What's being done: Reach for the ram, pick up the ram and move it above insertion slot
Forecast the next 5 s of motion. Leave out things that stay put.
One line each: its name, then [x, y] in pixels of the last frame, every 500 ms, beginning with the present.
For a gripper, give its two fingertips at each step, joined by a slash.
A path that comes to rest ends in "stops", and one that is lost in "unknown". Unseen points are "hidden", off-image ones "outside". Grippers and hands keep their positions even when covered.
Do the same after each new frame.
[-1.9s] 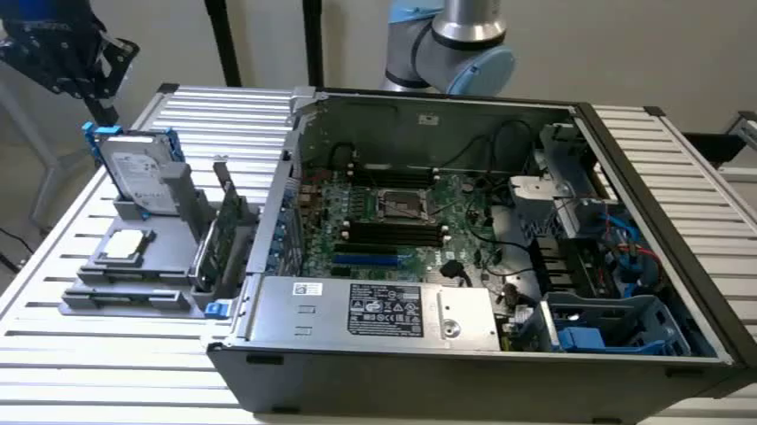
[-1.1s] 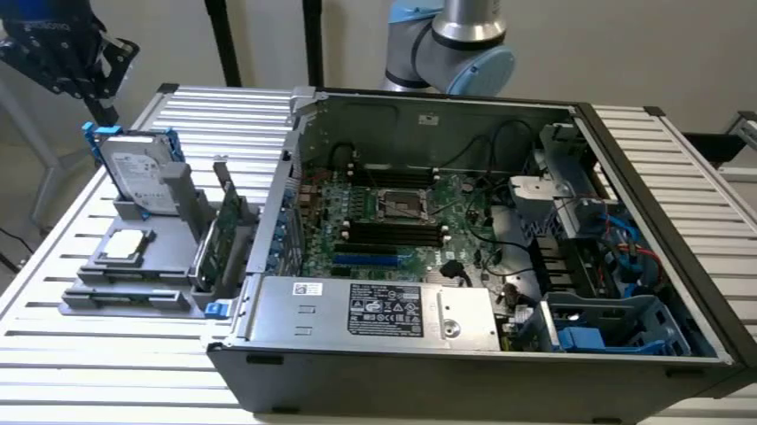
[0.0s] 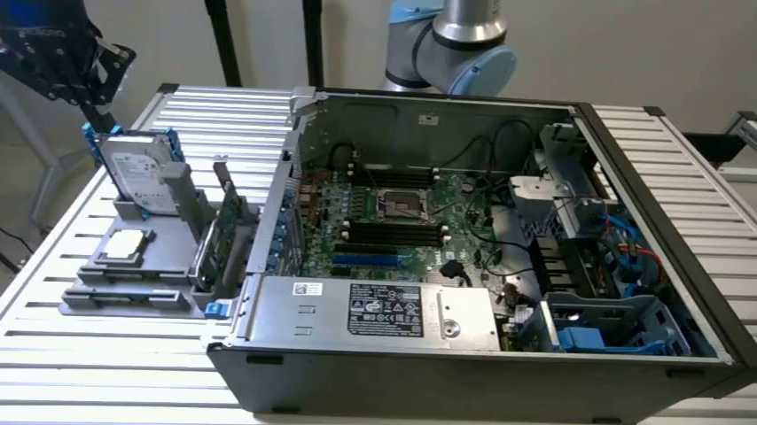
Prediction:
gripper: [110, 125]/[110, 125] [103, 138]/[102, 138] [92, 153]/[91, 153] [81, 168]/[81, 168] [70, 184]/[70, 184] [65, 191]/[65, 191] stops

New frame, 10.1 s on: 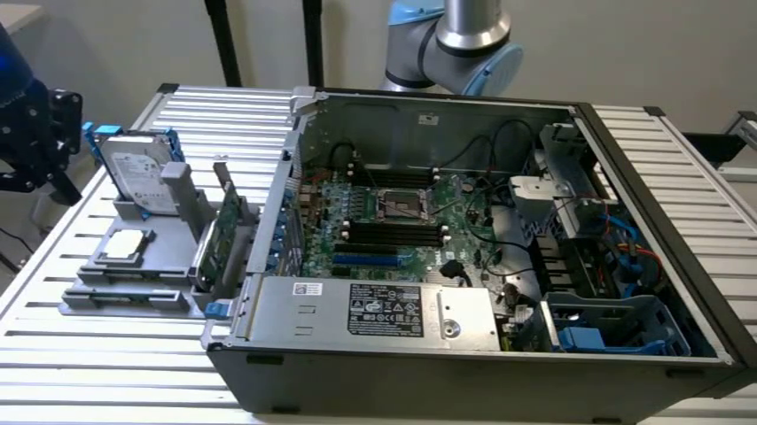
gripper: [72, 201]/[72, 201] [73, 202]/[73, 203] [74, 204]/[74, 204] [75, 205]/[74, 206] [76, 207]/[75, 207] [76, 207]/[75, 207] [79, 201]/[72, 214] [82, 199]/[70, 224] [85, 209]/[72, 233] [87, 217]/[75, 242] [90, 224]/[78, 249]

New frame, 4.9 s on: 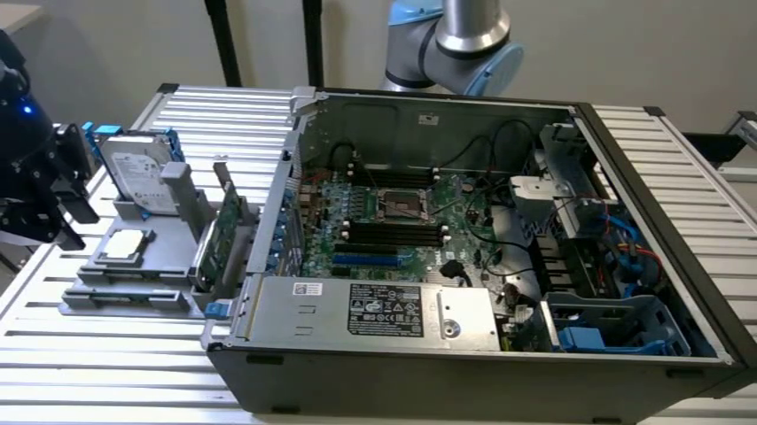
gripper: [90, 223]/[77, 248] [93, 229]/[81, 253] [97, 234]/[85, 259] [100, 239]/[89, 264] [104, 244]/[93, 269] [107, 249]/[96, 273] [111, 254]/[100, 278] [114, 258]/[103, 283] [117, 263]/[106, 287] [120, 267]/[110, 291] [123, 271]/[113, 295]

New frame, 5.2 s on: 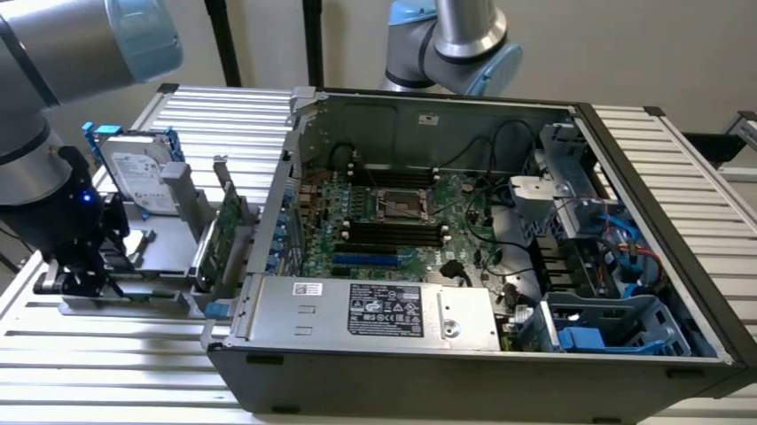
green RAM stick: [123, 296] [123, 296] [123, 296] [123, 296] [123, 296] [123, 296] [123, 296] [123, 296] [120, 292] [115, 285] [109, 278]
gripper: [125, 273]/[114, 297] [127, 278]/[116, 301] [129, 282]/[118, 305] [130, 284]/[119, 307] [131, 285]/[120, 309] [130, 290]/[122, 307] [127, 297]/[125, 300] [126, 297]/[125, 300] [126, 297]/[125, 300] [125, 294]/[124, 297] [119, 286]/[118, 289]

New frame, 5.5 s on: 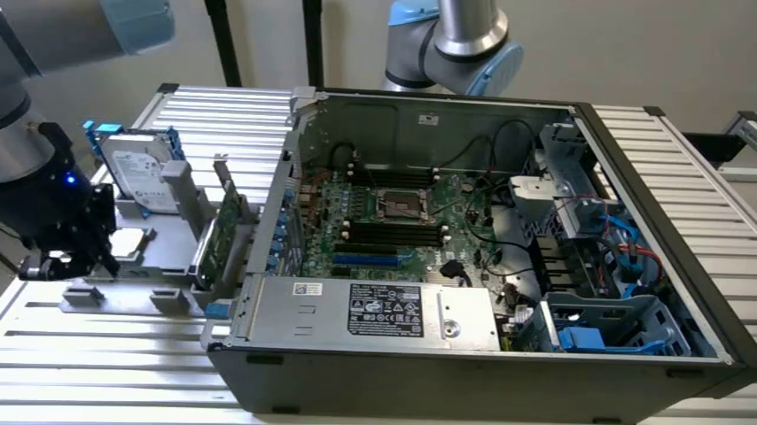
green RAM stick: [104, 270] [104, 259] [104, 248] [112, 236] [127, 223] [141, 209] [158, 198] [175, 186] [195, 179] [220, 178] [239, 177]
gripper: [112, 276]/[110, 279] [106, 265]/[104, 268] [106, 253]/[104, 255] [115, 240]/[113, 243] [131, 227]/[129, 230] [148, 213]/[146, 216] [165, 199]/[164, 202] [185, 187]/[183, 190] [208, 180]/[206, 183] [232, 178]/[231, 181] [257, 178]/[256, 181]

